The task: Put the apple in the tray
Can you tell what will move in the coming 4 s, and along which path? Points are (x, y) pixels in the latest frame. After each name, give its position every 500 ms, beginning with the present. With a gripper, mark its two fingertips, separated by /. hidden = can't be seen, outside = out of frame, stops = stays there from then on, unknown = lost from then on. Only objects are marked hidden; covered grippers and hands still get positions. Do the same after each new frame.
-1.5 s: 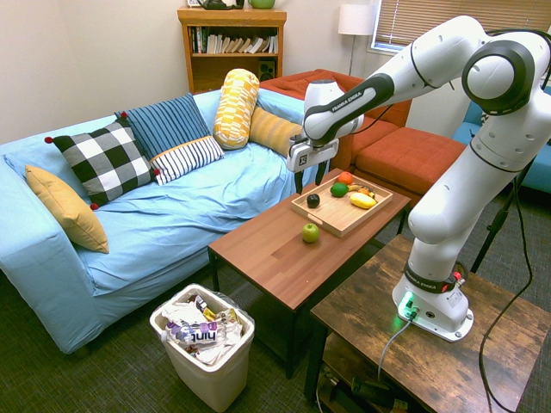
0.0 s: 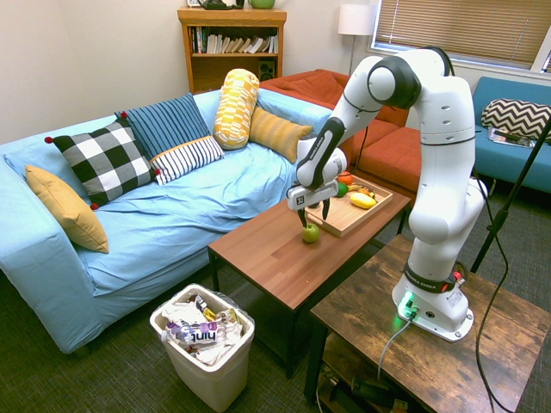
green apple: (311, 233) (311, 233) (310, 233) (315, 226) (329, 203) (339, 190) (340, 196) (341, 202) (341, 206)
robot gripper: (306, 227)/(325, 219) (304, 234)/(322, 226) (302, 239)/(320, 232) (308, 231)/(324, 226) (322, 208)/(338, 205) (332, 195)/(348, 193) (332, 201)/(349, 199) (333, 206)/(349, 205) (333, 210)/(350, 208)

